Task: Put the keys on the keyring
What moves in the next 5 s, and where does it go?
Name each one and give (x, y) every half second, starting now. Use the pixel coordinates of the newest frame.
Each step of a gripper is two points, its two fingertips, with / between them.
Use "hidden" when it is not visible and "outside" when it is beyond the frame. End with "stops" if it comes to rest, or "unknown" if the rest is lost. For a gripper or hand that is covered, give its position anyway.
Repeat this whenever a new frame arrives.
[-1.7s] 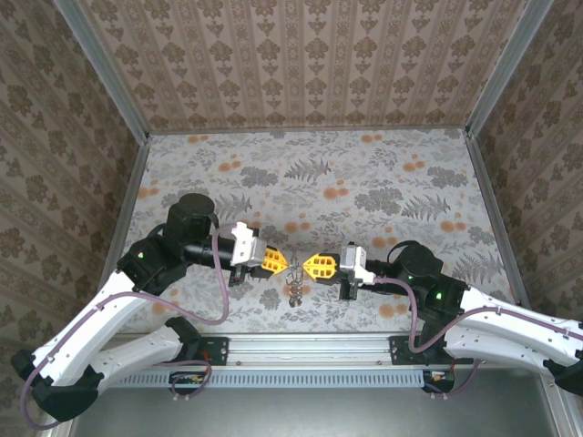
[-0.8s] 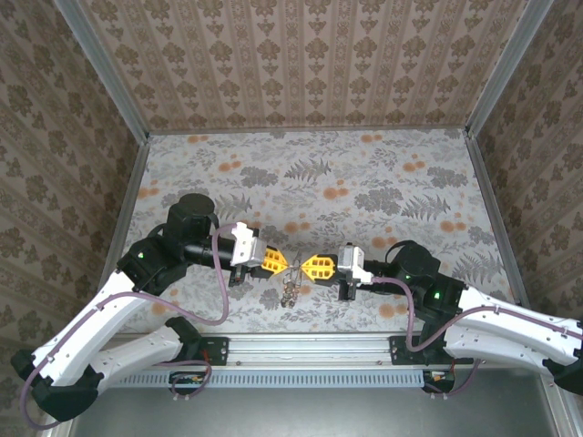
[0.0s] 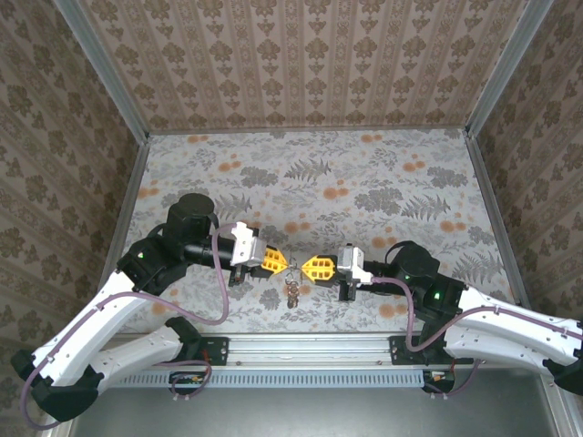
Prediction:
metal plate with keyrings: (292, 284) (292, 283) (292, 281) (292, 268) (290, 274) stops
robot's left gripper: (286, 266)/(286, 267) (286, 266)/(286, 267) (286, 264)/(286, 265) (287, 256)/(287, 256) (277, 249)/(277, 250) (288, 250)/(296, 258) (302, 267)/(308, 280) (309, 267)/(313, 278) (313, 270)/(314, 276) (305, 270)/(308, 277) (297, 251)/(300, 257)
robot's right gripper: (302, 269)/(303, 268) (301, 269)/(301, 268) (300, 267)/(300, 266) (323, 250)/(324, 250) (339, 247)/(339, 247) (349, 258)/(349, 258) (356, 257)/(356, 257) (357, 257)/(358, 257) (357, 262)/(357, 262) (353, 262)/(356, 262) (338, 260)/(348, 258)

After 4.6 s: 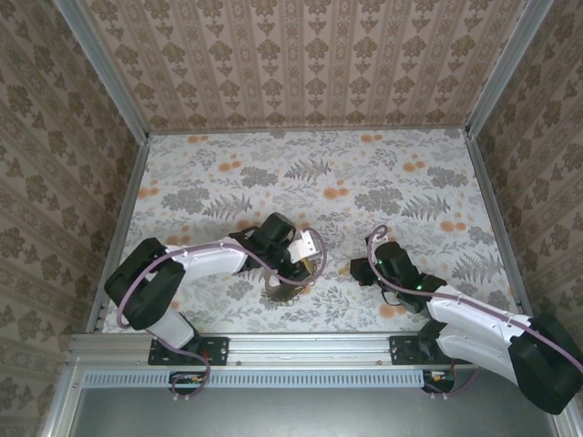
metal plate with keyrings: (290, 277) (290, 277) (290, 277) (290, 277) (290, 277) (290, 277) (291, 276) (301, 271) (302, 271) (302, 267) (300, 265)
robot's left gripper: (306, 267)/(309, 274) (292, 246)/(296, 251) (288, 240)/(292, 245) (288, 240)/(292, 245) (288, 241)/(292, 246) (287, 240)/(292, 245) (289, 240)/(293, 246) (290, 239)/(291, 244) (295, 250)/(295, 259) (291, 247)/(292, 257) (295, 250)/(296, 261)
robot's right gripper: (352, 262)/(357, 262) (331, 264)/(340, 261) (311, 268)/(317, 265) (311, 275)/(319, 271) (311, 274)/(316, 271) (313, 274)/(314, 273) (312, 269)/(312, 269) (305, 254)/(305, 253) (304, 251)/(304, 251) (303, 240)/(303, 240) (303, 238)/(303, 237)

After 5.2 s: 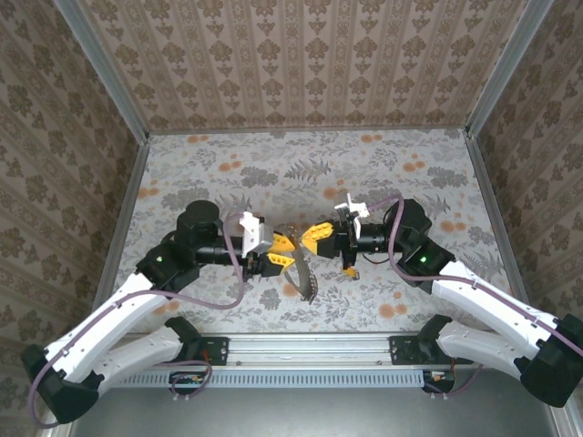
robot's left gripper: (293, 250)/(294, 261) (292, 244)/(293, 257) (296, 240)/(297, 252) (296, 238)/(297, 249) (299, 238)/(300, 249) (302, 240)/(303, 249) (303, 245)/(303, 245) (300, 244)/(300, 244) (297, 246)/(297, 246) (293, 248)/(293, 248) (291, 242)/(292, 243)
robot's right gripper: (303, 239)/(303, 239) (303, 241)/(303, 240) (304, 241)/(304, 240) (303, 242)/(303, 241) (305, 243)/(305, 243) (305, 242)/(305, 241) (306, 243)/(306, 243) (315, 249)/(321, 230) (337, 249)/(354, 238) (350, 268)/(368, 265) (354, 266)/(367, 265)

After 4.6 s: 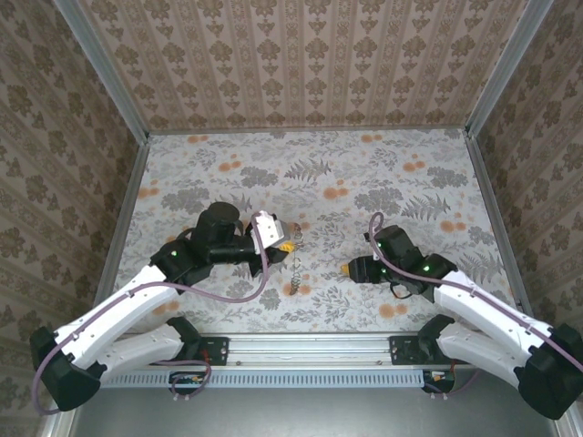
metal plate with keyrings: (295, 259) (295, 257) (295, 255) (295, 255) (295, 254) (291, 252) (286, 250) (281, 248) (279, 248) stops
yellow-headed key: (351, 272) (350, 272) (349, 271) hidden hidden hidden hidden (330, 283) stops
robot's left gripper: (292, 247)/(292, 248) (292, 242)/(292, 242) (290, 241)/(290, 241) (289, 241)/(290, 241) (290, 240)/(290, 241) (290, 241)/(290, 241) (289, 240)/(289, 241) (278, 238)/(278, 238) (274, 236)/(274, 236) stops
robot's right gripper: (352, 268)/(369, 266) (355, 266)/(367, 265) (351, 267)/(361, 266) (350, 270)/(357, 268) (354, 268)/(356, 267) (353, 267)/(354, 267) (333, 269)/(334, 269) (326, 272)/(329, 271) (322, 270)/(334, 264) (326, 274)/(335, 269) (326, 272)/(332, 269)

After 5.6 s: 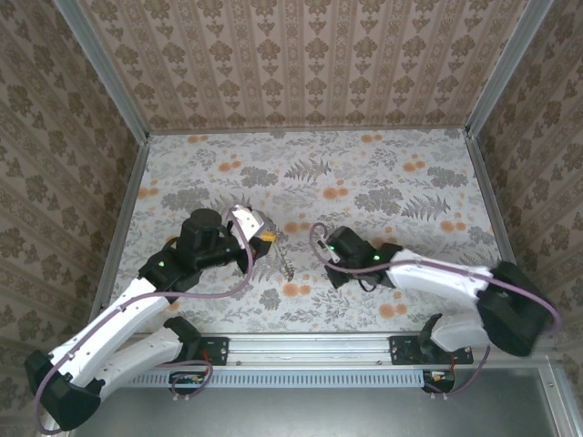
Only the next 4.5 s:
metal plate with keyrings: (278, 247) (290, 264) (292, 271) (294, 276) stops
yellow-headed key: hidden (312, 262) (306, 263) (304, 264) (303, 262) (302, 256) (302, 257) (302, 256) (302, 250) (301, 251)
robot's left gripper: (273, 238)/(274, 238) (282, 247)/(282, 248) (289, 260)/(289, 261) stops
robot's right gripper: (330, 268)/(331, 268) (309, 258)/(309, 258) (299, 256)/(299, 256) (298, 265)/(298, 264) (301, 259)/(301, 259) (298, 261)/(298, 260) (299, 263)/(300, 262) (299, 260)/(299, 259) (299, 257)/(299, 256) (298, 262)/(298, 261)

